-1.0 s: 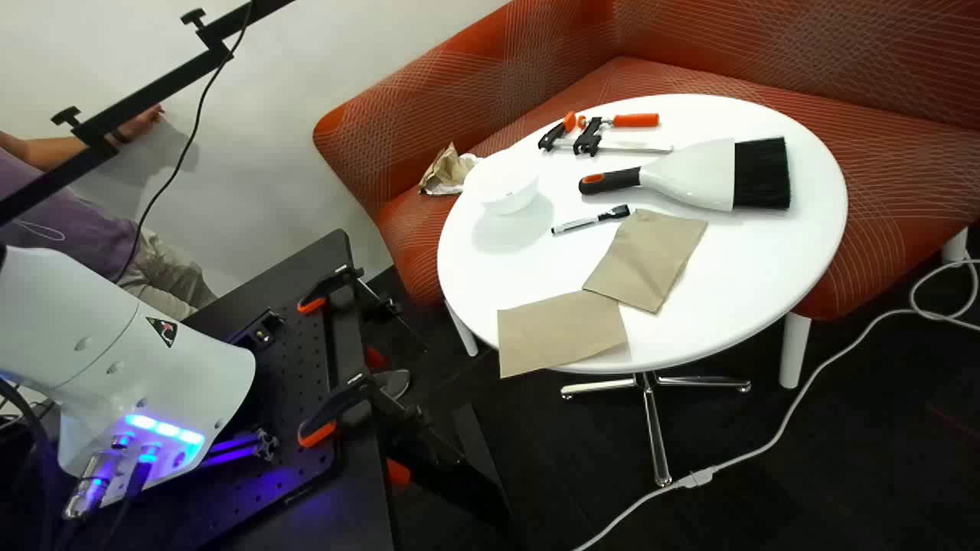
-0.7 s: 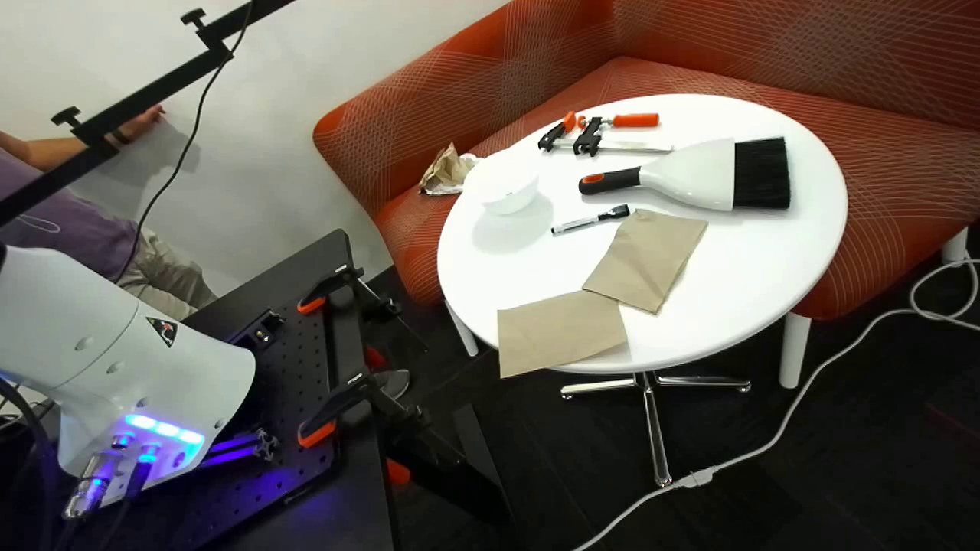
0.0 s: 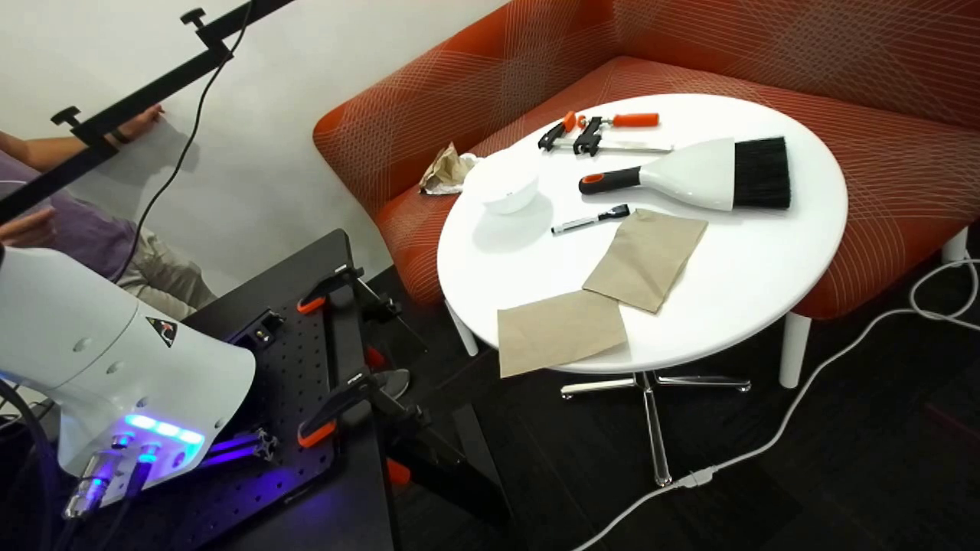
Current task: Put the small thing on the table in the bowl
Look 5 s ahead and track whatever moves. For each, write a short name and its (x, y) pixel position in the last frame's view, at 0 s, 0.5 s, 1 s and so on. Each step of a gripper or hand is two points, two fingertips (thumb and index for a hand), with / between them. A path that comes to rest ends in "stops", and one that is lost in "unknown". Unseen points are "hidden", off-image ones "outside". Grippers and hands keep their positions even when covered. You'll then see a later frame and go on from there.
gripper: outside outside (502, 62)/(499, 35) (504, 79)/(502, 51) (517, 108)/(514, 78) (556, 169)/(550, 134) (576, 200)/(568, 163) (582, 218)/(574, 183) (590, 230)/(581, 196) (596, 233)/(588, 203) (597, 228)/(594, 217)

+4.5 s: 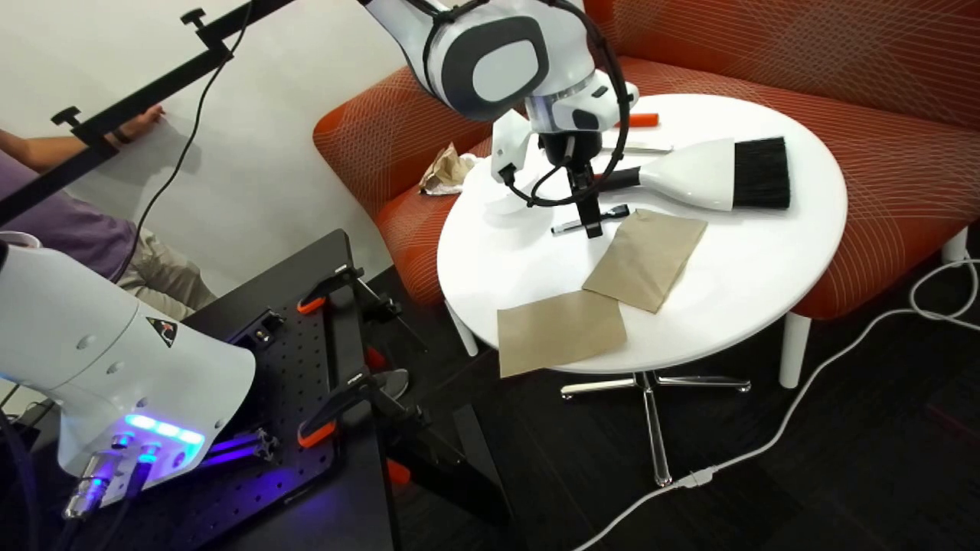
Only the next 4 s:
black and white marker: (591, 220) (591, 217) (591, 213) (574, 184) (546, 145) (518, 120) (501, 130) (512, 151) (525, 160)
hand on the left: outside outside outside outside outside outside outside (18, 217)/(22, 234) (10, 188)/(23, 227)
gripper: (596, 233)/(587, 202) (597, 229)/(594, 217) (597, 224)/(596, 220) (590, 185)/(588, 180) (553, 139)/(550, 136) (523, 115)/(519, 113) (506, 126)/(501, 125) (519, 147)/(514, 146) (529, 156)/(524, 155)

